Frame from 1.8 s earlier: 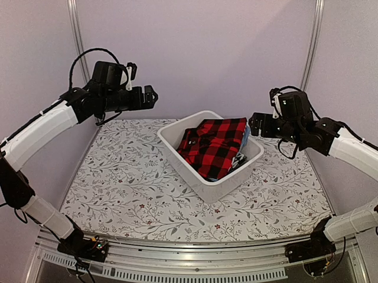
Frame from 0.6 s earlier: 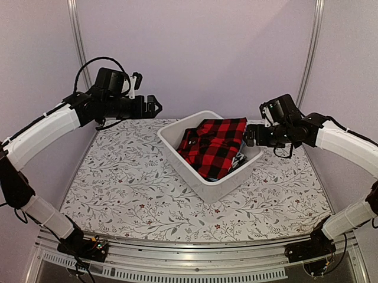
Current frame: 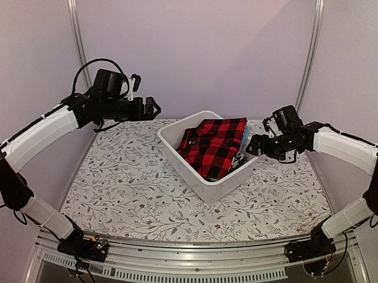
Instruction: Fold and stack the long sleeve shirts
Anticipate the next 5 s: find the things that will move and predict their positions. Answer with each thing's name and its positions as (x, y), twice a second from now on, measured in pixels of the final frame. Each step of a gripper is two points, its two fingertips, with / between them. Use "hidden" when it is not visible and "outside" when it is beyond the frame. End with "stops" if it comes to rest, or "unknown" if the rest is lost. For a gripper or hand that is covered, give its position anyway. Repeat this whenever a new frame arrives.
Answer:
white plastic bin: (210, 156) (187, 150) (168, 147) (163, 146) (163, 146) (158, 144) (145, 137) (131, 129) (126, 127) (125, 127) (121, 127)
red and black plaid shirt: (213, 146) (186, 140) (166, 136) (160, 136) (160, 136) (156, 134) (144, 126) (131, 117) (127, 114) (127, 114) (122, 115)
robot's left gripper: (138, 113)/(160, 110) (136, 113)/(158, 111) (137, 114)/(157, 111) (165, 121)/(185, 120) (220, 136)/(243, 140) (216, 145)/(238, 150) (175, 144)/(197, 145) (137, 147)/(158, 145) (108, 147)/(129, 142) (162, 117)/(184, 115) (165, 124)/(184, 123)
robot's right gripper: (246, 150)/(266, 154) (217, 154)/(237, 158) (179, 144)/(199, 146) (201, 128)/(223, 129) (251, 128)/(272, 133) (255, 134)/(276, 140) (252, 136)/(272, 142) (247, 140)/(267, 146) (243, 143)/(263, 149) (244, 142)/(265, 147) (246, 141)/(266, 146)

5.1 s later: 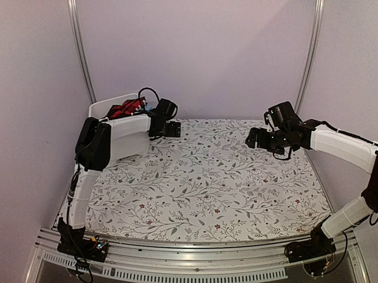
white plastic bin: (120, 127) (103, 131) stops
red and black plaid shirt: (120, 116) (100, 121) (99, 124) (99, 124) (98, 124) (113, 114) (185, 94) (212, 174) (207, 195) stops
robot's left gripper: (156, 131)/(175, 131) (127, 138)/(147, 137) (143, 134)/(163, 135) (118, 105)/(140, 102) (110, 117)/(121, 115) (116, 96)/(116, 96) (180, 50)/(180, 50) (180, 170)/(180, 171) (171, 162)/(180, 164) (183, 177)/(192, 182) (184, 193)/(198, 201)
robot's right gripper: (246, 142)/(267, 147) (244, 145)/(265, 150) (244, 145)/(265, 150) (244, 148)/(264, 152) (242, 148)/(262, 153) (241, 147)/(261, 151) (245, 131)/(267, 135) (252, 148)/(274, 151) (236, 159)/(257, 160) (232, 175)/(246, 174) (229, 178)/(233, 178)

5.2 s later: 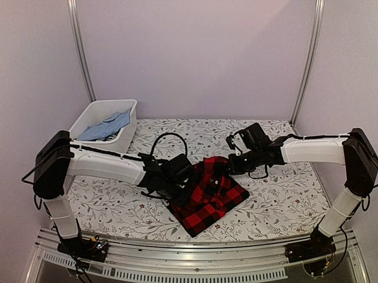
red and black plaid shirt: (208, 195) (209, 191) (210, 187) (212, 184) (214, 182) (214, 179) (213, 177) (213, 176) (214, 174) stops
robot's left gripper: (177, 195)/(188, 201) (169, 171)/(180, 176) (172, 171)/(187, 176) (194, 168)/(208, 173) (198, 173)/(208, 176) (194, 134)/(197, 134) (174, 135)/(184, 135) (179, 143)/(190, 143) (192, 165)/(202, 166) (181, 172)/(192, 174) (179, 175)/(190, 177)
robot's right gripper: (223, 171)/(223, 171) (194, 128)/(194, 128) (210, 142)/(210, 142) (238, 130)/(238, 130) (229, 130)/(240, 134) (230, 135)/(246, 138) (225, 146)/(240, 148) (220, 154)/(224, 154) (214, 136)/(221, 137) (214, 135)/(229, 135) (227, 150)/(243, 150)

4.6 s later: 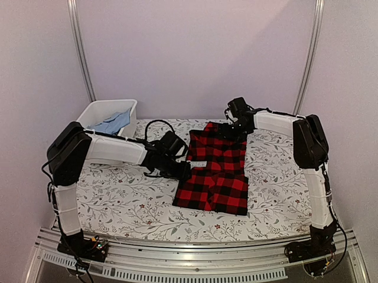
red and black plaid shirt: (214, 171) (214, 171) (214, 171) (214, 171) (214, 171) (214, 171) (213, 171) (211, 186) (209, 197) stops
robot's left gripper: (180, 175)/(191, 177) (181, 172)/(192, 173) (184, 171)/(194, 172) (185, 171)/(191, 172) (190, 169)/(190, 169) (191, 169)/(192, 169) (190, 179)/(190, 179) (165, 228)/(169, 229) (176, 191)/(186, 193) (188, 180)/(201, 183) (190, 180)/(198, 182)
robot's right gripper: (217, 137)/(233, 136) (233, 162)/(248, 162) (240, 177)/(251, 179) (238, 178)/(245, 179) (238, 179)/(247, 181) (240, 180)/(243, 181) (235, 181)/(235, 181) (233, 238)/(235, 237) (231, 200)/(245, 199) (227, 189)/(242, 189) (227, 189)/(242, 188)

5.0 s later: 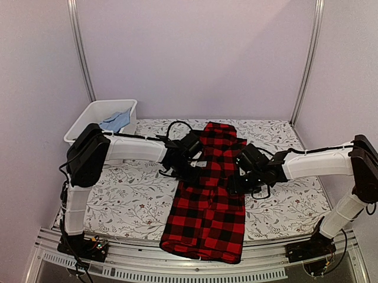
red and black plaid shirt: (209, 197) (209, 197) (209, 197) (207, 195) (208, 187) (209, 182) (208, 179) (211, 180) (210, 182) (211, 187) (211, 180)
robot's left gripper: (191, 180)/(197, 183) (189, 173)/(189, 173) (180, 163)/(180, 163) (164, 150)/(164, 150) (128, 104)/(128, 104) (113, 90)/(113, 90) (117, 73)/(117, 73) (121, 80)/(121, 80) (147, 106)/(147, 106) (168, 158)/(168, 158) (164, 157)/(164, 157)
robot's right gripper: (227, 189)/(242, 188) (220, 184)/(235, 183) (213, 189)/(226, 187) (226, 186)/(226, 186) (272, 146)/(272, 146) (303, 116)/(303, 116) (319, 95)/(319, 95) (314, 99)/(314, 99) (297, 116)/(298, 116) (267, 167)/(267, 167) (270, 160)/(270, 160)

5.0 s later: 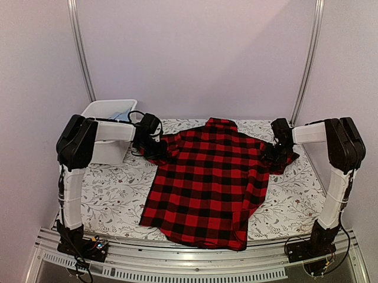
robot's left gripper: (164, 157)/(164, 157) (162, 152)/(162, 152) (160, 152)/(162, 152) (155, 150)/(164, 149) (155, 139)/(169, 138) (149, 147)/(165, 147) (145, 150)/(162, 150) (165, 173)/(180, 173) (158, 188)/(174, 188) (155, 189)/(171, 188) (151, 189)/(167, 189)
robot's right gripper: (270, 160)/(270, 160) (273, 150)/(277, 151) (277, 146)/(282, 147) (271, 143)/(285, 144) (268, 140)/(287, 142) (269, 155)/(288, 156) (258, 170)/(275, 170) (251, 193)/(255, 194) (253, 196)/(257, 198) (266, 195)/(273, 198) (259, 181)/(269, 183)

